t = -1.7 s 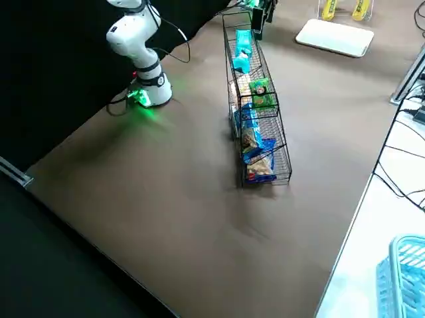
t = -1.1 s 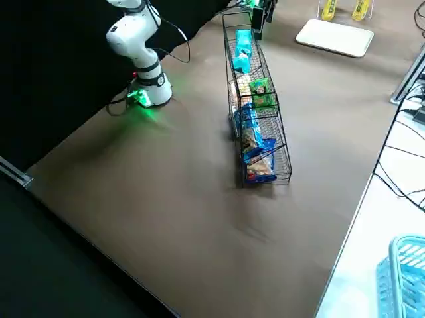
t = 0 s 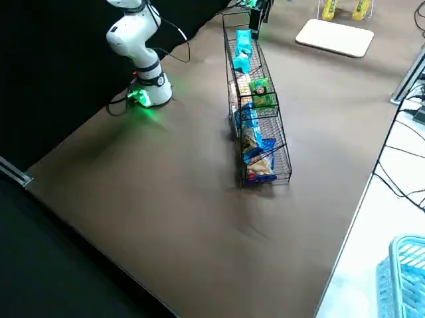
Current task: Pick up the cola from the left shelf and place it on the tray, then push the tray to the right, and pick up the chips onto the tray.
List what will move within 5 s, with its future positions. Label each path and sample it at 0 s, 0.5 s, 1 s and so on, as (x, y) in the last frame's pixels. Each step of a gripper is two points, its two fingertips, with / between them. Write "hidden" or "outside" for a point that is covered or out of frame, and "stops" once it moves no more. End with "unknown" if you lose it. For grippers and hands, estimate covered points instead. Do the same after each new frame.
turquoise snack packet: (242, 61) (242, 61) (242, 61) (242, 62) (243, 62) (243, 62) (243, 63) (243, 62) (242, 61) (243, 57) (248, 49)
left gripper: (254, 38)/(265, 23) (246, 47)/(254, 31) (240, 55)/(246, 39) (238, 62)/(243, 45) (242, 61)/(247, 45) (244, 61)/(249, 46) (244, 62)/(249, 47) (244, 62)/(248, 48) (243, 62)/(247, 52) (245, 58)/(247, 51) (250, 49)/(252, 42)

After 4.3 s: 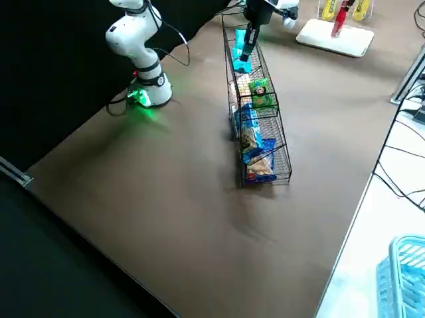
white rectangular tray: (335, 38) (335, 38) (335, 38) (335, 38) (335, 38) (334, 39) (328, 44) (320, 50) (306, 62) (297, 68) (294, 70)
red cola bottle: (339, 21) (339, 21) (339, 21) (339, 21) (339, 21) (338, 22) (333, 26) (326, 33) (310, 44) (301, 50) (298, 52)
turquoise snack packet: (242, 60) (247, 52) (252, 43) (257, 35) (263, 26) (269, 20) (273, 22) (278, 27) (284, 41) (286, 55) (286, 66)
left gripper: (243, 61)/(246, 54) (248, 52)/(250, 45) (253, 42)/(255, 37) (258, 33)/(260, 28) (264, 25)/(266, 21) (269, 19)/(272, 15) (274, 22)/(277, 18) (279, 27)/(282, 23) (285, 41)/(288, 38) (287, 55)/(290, 51) (286, 66)/(290, 62)
right gripper: (347, 10)/(343, 6) (347, 14)/(342, 8) (347, 18)/(341, 10) (346, 21)/(340, 12) (344, 23)/(339, 16) (342, 25)/(338, 21) (337, 29)/(333, 26) (330, 35)/(326, 32) (315, 46)/(312, 43) (306, 52)/(303, 49) (302, 54)/(299, 52)

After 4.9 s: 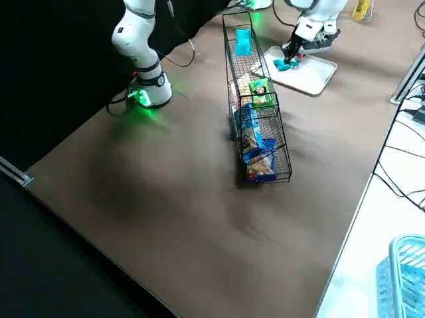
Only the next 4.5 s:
turquoise snack packet: (286, 64) (287, 69) (288, 74) (289, 78) stops
left gripper: (286, 64)/(290, 60) (287, 69)/(290, 65) (288, 74)/(291, 70) (289, 79)/(292, 75) (290, 74)/(296, 73) (293, 68)/(301, 69) (302, 55)/(310, 54) (296, 45)/(304, 43) (280, 40)/(287, 36) (261, 44)/(270, 38)

